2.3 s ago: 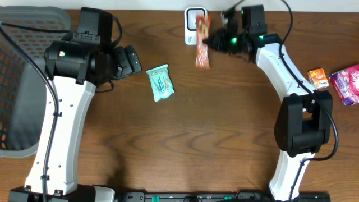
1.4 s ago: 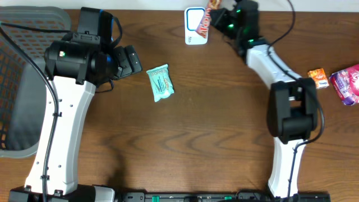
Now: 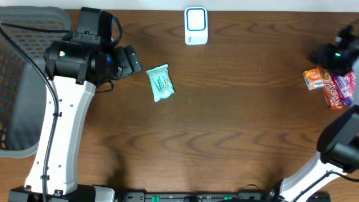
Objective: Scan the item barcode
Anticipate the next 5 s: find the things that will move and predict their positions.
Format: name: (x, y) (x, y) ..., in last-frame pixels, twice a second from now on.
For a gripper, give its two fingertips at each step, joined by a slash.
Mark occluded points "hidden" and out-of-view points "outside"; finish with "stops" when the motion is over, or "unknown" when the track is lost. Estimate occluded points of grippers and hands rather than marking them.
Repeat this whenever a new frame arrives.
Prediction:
teal wipes packet: (160, 83) (160, 83) (160, 83) (179, 82) (231, 77) (225, 86) (225, 91) (225, 92) (223, 96) (222, 100) (221, 100)
robot's right gripper: (306, 55)/(319, 61) (196, 65)/(215, 66) (159, 88)/(172, 89) (184, 88)/(184, 88) (240, 81)/(240, 81) (213, 100)/(219, 97) (220, 80)/(224, 79) (229, 86)/(229, 86) (225, 96)/(225, 96) (220, 84)/(230, 83) (208, 101)/(226, 95)

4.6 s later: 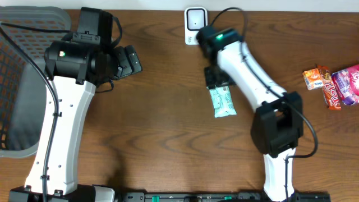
teal wipes packet: (222, 100) (219, 100) (209, 98) (203, 97) (203, 97) (203, 97) (202, 95) (201, 92) (199, 91) (196, 89) (194, 89)
robot's right gripper: (215, 88)/(231, 85) (211, 103)/(227, 98) (215, 99)/(215, 99) (198, 85)/(198, 85) (198, 90)/(207, 89) (189, 97)/(201, 92) (199, 100)/(202, 98) (199, 87)/(199, 87) (213, 89)/(213, 89) (220, 86)/(224, 88) (183, 85)/(200, 82)

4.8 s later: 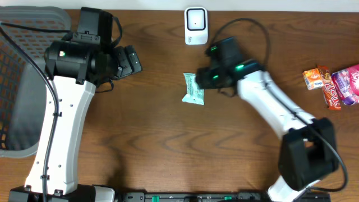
teal wipes packet: (194, 89) (194, 89) (194, 89) (195, 89) (199, 91) (207, 96) (216, 102) (210, 101) (205, 92) (198, 72) (194, 57)
robot's right gripper: (194, 81)/(210, 80) (184, 87)/(199, 84) (197, 92)/(201, 91) (187, 89)/(187, 89) (200, 98)/(200, 98) (227, 99)/(231, 107) (222, 89)/(236, 95) (210, 103)/(215, 104) (204, 96)/(204, 96) (205, 28)/(205, 28) (200, 32)/(211, 39)

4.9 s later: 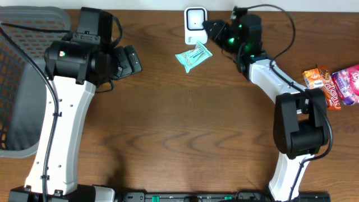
robot's right gripper: (202, 25)/(209, 31) (191, 44)/(203, 50) (192, 62)/(195, 63) (197, 62)/(202, 62) (192, 42)/(192, 42) (197, 58)/(197, 58) (201, 69)/(201, 69) (190, 34)/(190, 34) (186, 36)/(186, 36) (187, 40)/(187, 40) (189, 52)/(189, 52)

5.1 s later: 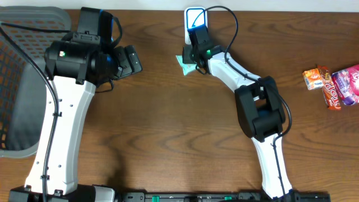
teal wipes packet: (193, 60) (207, 84) (207, 86) (206, 94) (206, 102) (206, 102) (204, 104) (198, 62) (195, 19) (210, 14) (231, 22)
robot's right gripper: (190, 55)/(190, 55) (199, 71)/(199, 71) (213, 57)/(216, 57) (209, 75)/(212, 74) (215, 99)/(230, 96) (207, 96)/(221, 92) (208, 108)/(210, 108) (191, 84)/(191, 84) (199, 22)/(199, 22) (202, 22)/(202, 22) (236, 27)/(236, 27)

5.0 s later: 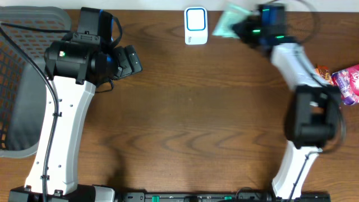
teal wipes packet: (231, 22) (325, 58) (324, 106) stops
robot's right gripper: (236, 27)/(236, 27) (332, 60)/(332, 60) (337, 76)/(344, 80) (332, 65)/(343, 72) (268, 122)/(296, 129) (265, 139)/(294, 148) (255, 129)/(284, 125) (241, 125)/(269, 109) (243, 121)/(271, 110) (252, 117)/(282, 112) (256, 115)/(287, 113)

